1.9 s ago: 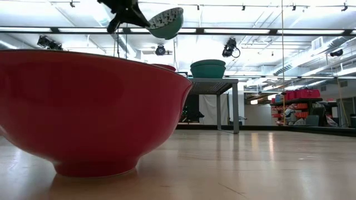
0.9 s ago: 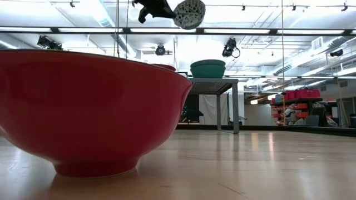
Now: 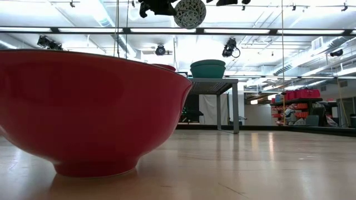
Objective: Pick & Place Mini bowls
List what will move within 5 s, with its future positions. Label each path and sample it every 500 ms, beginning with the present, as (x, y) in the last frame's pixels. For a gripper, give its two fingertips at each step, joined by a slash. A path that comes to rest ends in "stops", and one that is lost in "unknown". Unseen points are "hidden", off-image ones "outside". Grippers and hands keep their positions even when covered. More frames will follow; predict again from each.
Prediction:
teal patterned mini bowl: (190, 13) (189, 13) (188, 14) (187, 15) (188, 15) (189, 14) (189, 13) (190, 12) (191, 8) (193, 4) (197, 1)
robot's left gripper: (175, 13)/(175, 13) (174, 13)/(175, 13) (174, 13)/(174, 13) (173, 14)/(173, 14) (174, 13)/(174, 13) (173, 13)/(174, 13) (174, 13)/(179, 11) (170, 12)/(181, 7) outside outside outside
robot's right gripper: (206, 3)/(216, 6) (200, 9)/(209, 12) (198, 16)/(207, 19) (200, 17)/(205, 18) (199, 16)/(202, 17) (201, 17)/(202, 17) (200, 17)/(201, 17) (201, 17)/(201, 17) (207, 10)/(207, 10) (205, 10)/(205, 10) outside

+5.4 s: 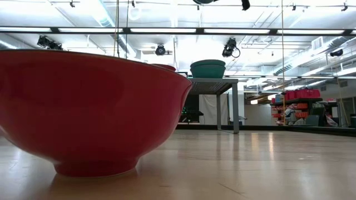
teal patterned mini bowl: (203, 0) (203, 4) (203, 26) (206, 46) (209, 56) (211, 59) (207, 58) (206, 62) (207, 64) stops
robot's right gripper: outside (213, 13)/(213, 13) (214, 35)/(214, 35) (217, 53)/(217, 53) (222, 60)/(222, 60) (224, 62)/(224, 62) (218, 61)/(218, 61) (220, 65)/(220, 65) (219, 67)/(219, 67) stops

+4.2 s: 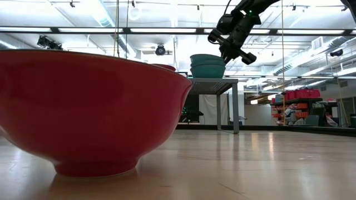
robot's right gripper: (219, 67)/(220, 67) (218, 66)/(220, 67) (216, 64)/(222, 69) (211, 61)/(219, 67) (210, 60)/(218, 66) (212, 61)/(216, 65) (212, 57)/(218, 61) (217, 47)/(223, 52) (218, 39)/(220, 42) (212, 34)/(212, 34) (203, 32)/(203, 32)

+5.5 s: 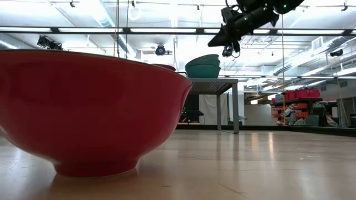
robot's right gripper: (208, 44)/(208, 44) (211, 53)/(211, 53) (214, 57)/(214, 57) (215, 59)/(215, 59) (214, 57)/(214, 57) (214, 55)/(214, 55) (217, 23)/(217, 23) outside outside outside outside

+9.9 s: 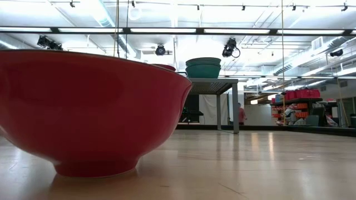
robot's left gripper: outside outside (121, 6)/outside (107, 16)/(117, 1) (98, 38)/(110, 28) (108, 46)/(114, 37) (94, 69)/(99, 62) (81, 94)/(90, 90) (77, 112)/(88, 108) (73, 118)/(85, 115) (75, 118)/(85, 114)

